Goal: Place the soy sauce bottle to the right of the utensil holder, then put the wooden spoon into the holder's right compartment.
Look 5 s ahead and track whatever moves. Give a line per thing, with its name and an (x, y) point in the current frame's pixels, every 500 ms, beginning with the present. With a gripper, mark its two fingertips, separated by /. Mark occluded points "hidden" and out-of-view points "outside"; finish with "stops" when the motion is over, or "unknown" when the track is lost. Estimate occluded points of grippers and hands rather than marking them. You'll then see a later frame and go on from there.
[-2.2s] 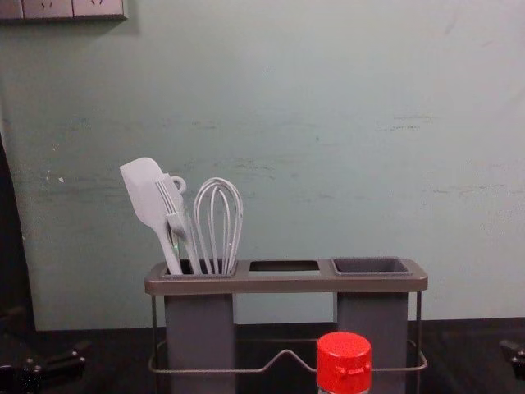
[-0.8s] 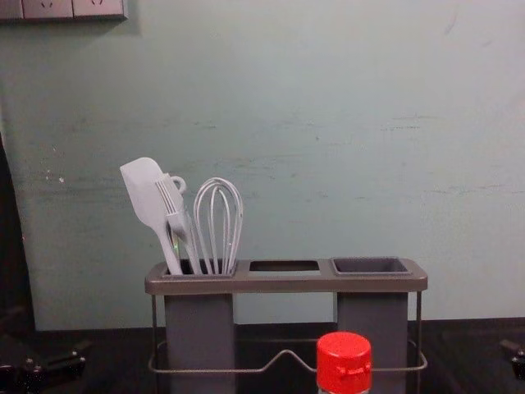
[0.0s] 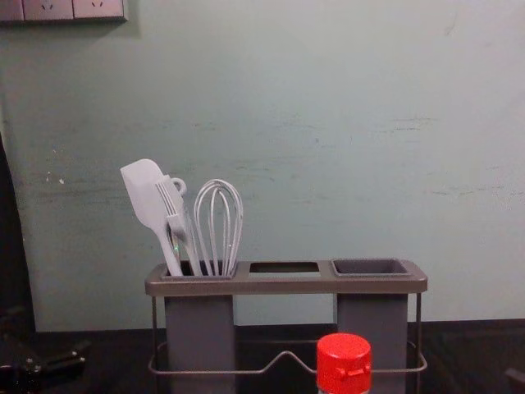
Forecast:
red-capped soy sauce bottle: (344, 369) (344, 369) (344, 369) (344, 369) (344, 369) (344, 369) (363, 350) (452, 333) (492, 323) (495, 319) (477, 321)
right gripper: (510, 378)/(523, 345) (483, 390)/(522, 358) (439, 392)/(504, 348) (348, 392)/(423, 347) (292, 388)/(364, 342) (292, 376)/(357, 346) (322, 326)/(384, 307) (418, 280)/(476, 267) (465, 253)/(513, 244) (473, 242)/(515, 236) (453, 247)/(496, 242)

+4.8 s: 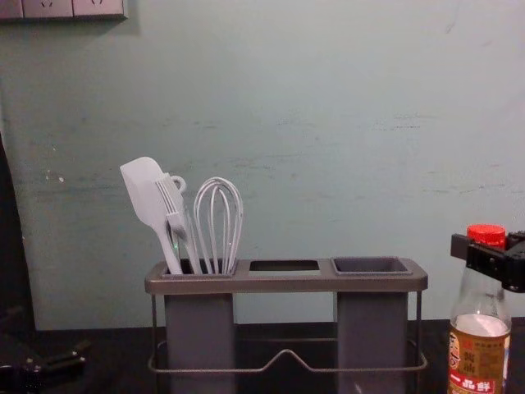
red-capped soy sauce bottle: (481, 320) (472, 322) (469, 324) (465, 326) (457, 330) stops
right gripper: (456, 245)/(500, 240) (449, 250)/(491, 245) (447, 253)/(488, 247) (443, 257)/(483, 250) (437, 263)/(474, 254) (432, 256)/(483, 243) (425, 230)/(488, 212) (384, 257)/(450, 231) (358, 320)/(426, 285) (384, 344)/(451, 315) (411, 367)/(476, 345)

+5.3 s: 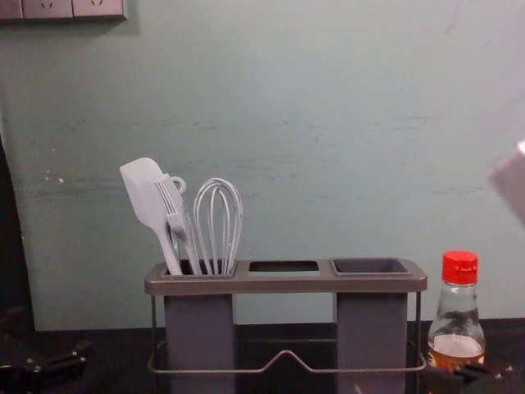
wooden spoon: hidden hidden hidden hidden hidden hidden hidden hidden hidden (399, 359) (459, 270)
right gripper: (427, 382)/(491, 363) outside outside outside outside outside outside outside outside (354, 392)/(413, 361) (393, 259)/(455, 240)

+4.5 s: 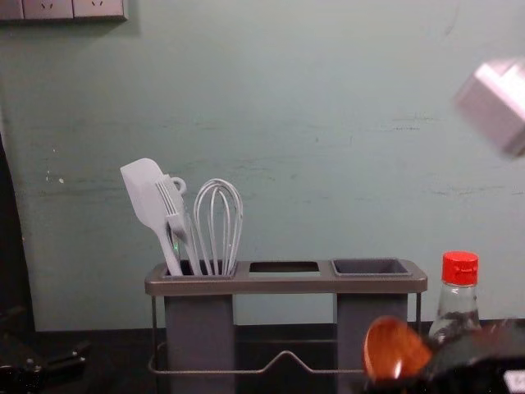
wooden spoon: (399, 359) (459, 270) (471, 245) (470, 246) (446, 225) (408, 156) (374, 103) (354, 120) (346, 148) (355, 173) (363, 196)
right gripper: (354, 392)/(413, 361) (393, 259)/(455, 240) (408, 226)/(474, 213) (407, 227)/(473, 214) (364, 170)/(427, 164) (337, 85)/(393, 86) (313, 22)/(364, 29) (302, 49)/(349, 57) (296, 79)/(342, 84) (307, 106)/(354, 110) (316, 129)/(365, 133)

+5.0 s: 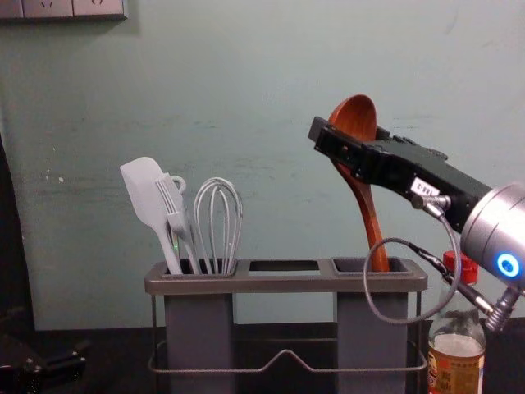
wooden spoon: (363, 196) (359, 222) (360, 255) (352, 269) (345, 270) stops
right gripper: (316, 129)/(365, 133) (311, 158)/(362, 161) (310, 168)/(372, 173) (309, 157)/(377, 163) (317, 106)/(386, 115) (401, 55)/(472, 65) (495, 124)/(523, 125) (512, 233)/(523, 221) (493, 289)/(523, 268) (484, 305)/(523, 281) (483, 306)/(523, 282)

